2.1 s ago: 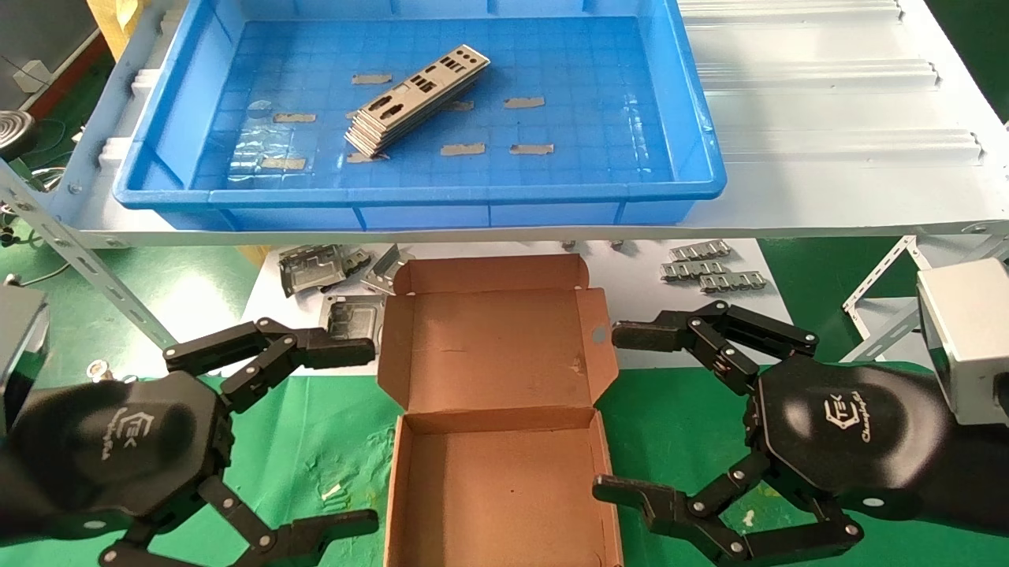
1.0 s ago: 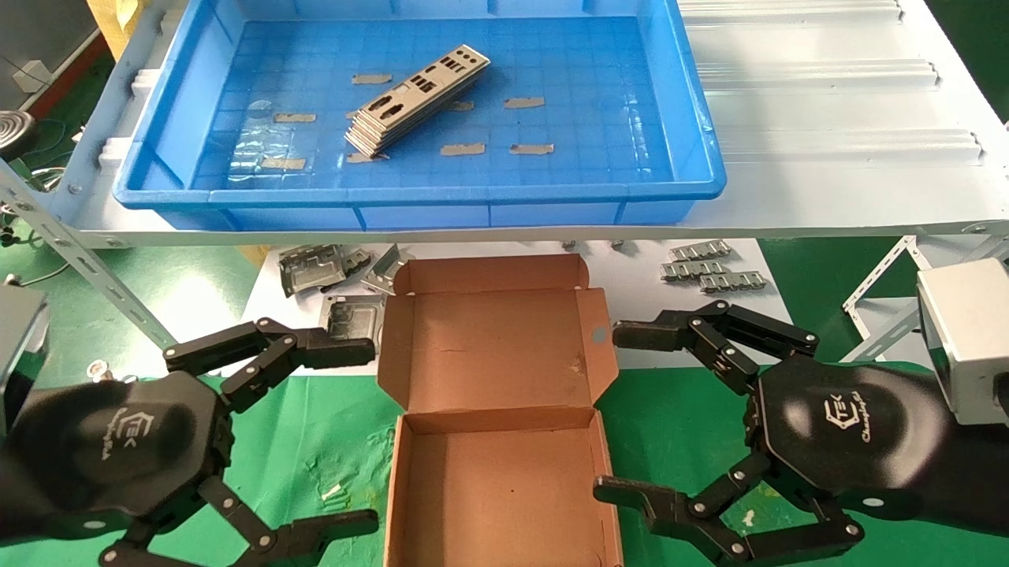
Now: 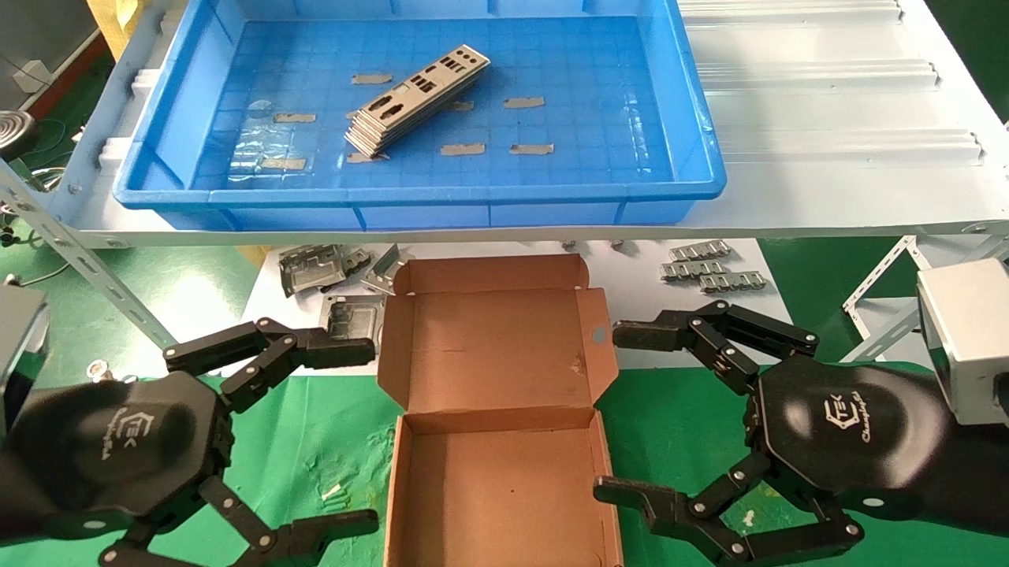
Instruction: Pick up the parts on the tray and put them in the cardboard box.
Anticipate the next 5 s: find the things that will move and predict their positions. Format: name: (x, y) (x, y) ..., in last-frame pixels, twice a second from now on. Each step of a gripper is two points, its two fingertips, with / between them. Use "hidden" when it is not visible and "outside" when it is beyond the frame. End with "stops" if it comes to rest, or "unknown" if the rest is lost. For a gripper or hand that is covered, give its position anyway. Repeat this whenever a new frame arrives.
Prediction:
robot's left gripper: (356, 497)/(356, 359) (356, 497)/(356, 359) (356, 497)/(356, 359) (356, 497)/(356, 359) (356, 497)/(356, 359) (356, 497)/(356, 359) (356, 497)/(356, 359) (356, 494)/(355, 356) (414, 285)/(391, 182) (489, 79)/(449, 12) (464, 56)/(417, 2)
robot's right gripper: (603, 492)/(612, 334) (603, 492)/(612, 334) (603, 492)/(612, 334) (603, 492)/(612, 334) (602, 491)/(611, 334) (594, 477)/(603, 342) (580, 442)/(586, 365) (576, 412)/(578, 390) stops

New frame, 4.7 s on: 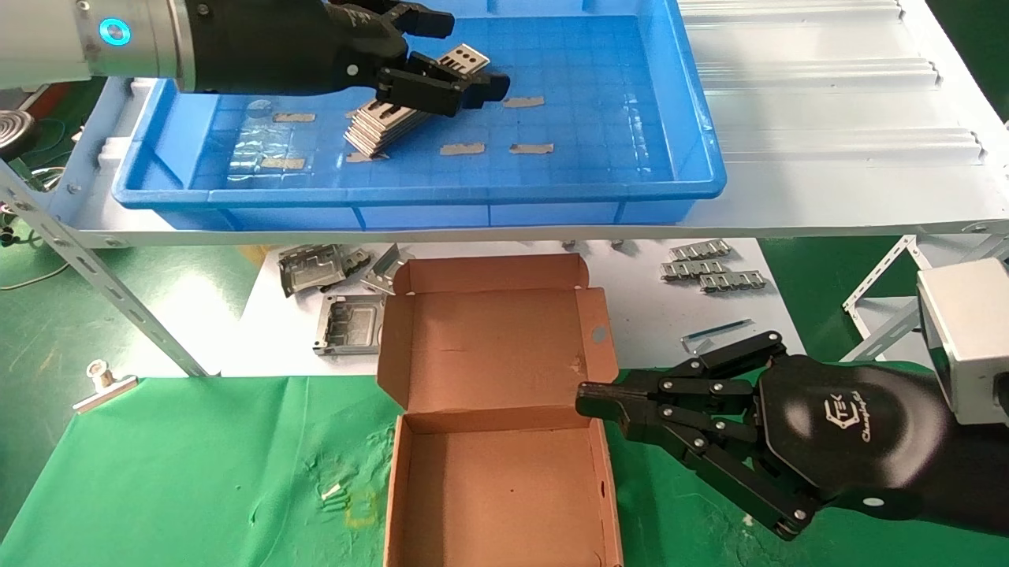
silver metal I/O shield plate: (424, 87) (424, 87) (424, 87) (424, 87) (424, 83) (431, 84) (455, 171) (479, 258) (492, 348) (504, 438) (509, 471)
robot's left gripper: (488, 61)/(445, 2) (453, 68)/(406, 18) (445, 92)/(399, 47) (443, 92)/(402, 53) (438, 82)/(414, 58) (433, 49)/(415, 32) (449, 75)/(436, 53) (440, 260)/(436, 230) (484, 443)/(486, 413) (505, 480)/(505, 452) (508, 476)/(506, 446)
robot's right gripper: (576, 405)/(576, 397) (576, 406)/(577, 395) (576, 424)/(581, 379) (586, 461)/(595, 352) (600, 487)/(609, 336) stops

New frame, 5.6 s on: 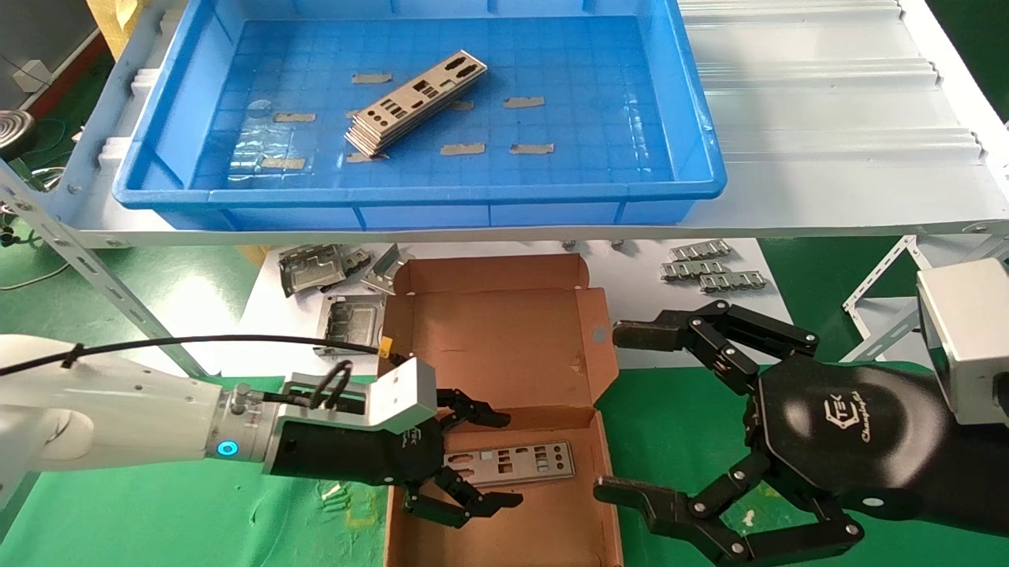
robot's left gripper: (519, 489)/(512, 432) (517, 490)/(507, 411) (495, 467)/(483, 385) (457, 445)/(445, 357) (411, 445)/(402, 343) (365, 485)/(363, 354) (352, 507)/(353, 363) (354, 500)/(355, 360) stops

